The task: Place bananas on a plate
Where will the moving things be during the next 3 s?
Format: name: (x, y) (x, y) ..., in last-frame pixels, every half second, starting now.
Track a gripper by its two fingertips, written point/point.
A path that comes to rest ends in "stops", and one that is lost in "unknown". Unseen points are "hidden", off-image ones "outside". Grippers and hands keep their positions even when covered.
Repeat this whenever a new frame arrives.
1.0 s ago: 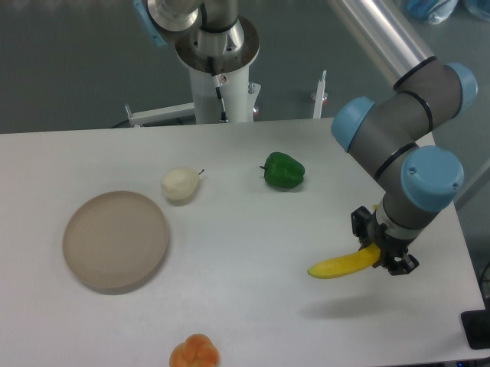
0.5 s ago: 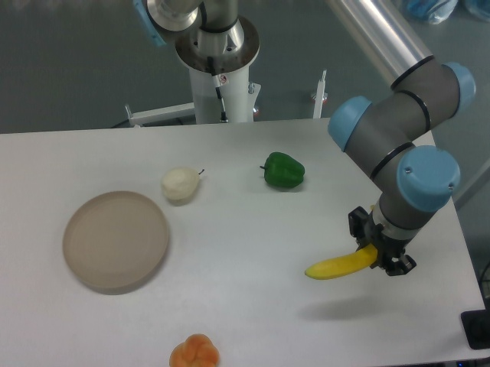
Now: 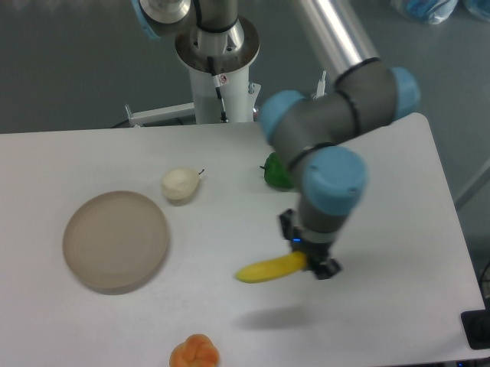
yellow banana: (289, 256) (181, 251) (131, 239) (123, 241) stops
gripper: (306, 262)/(304, 260) (199, 258)/(198, 255) (140, 244)/(138, 239) (139, 257)/(126, 225) (156, 275)/(138, 240) (291, 268)/(265, 234) (377, 252)/(348, 219)

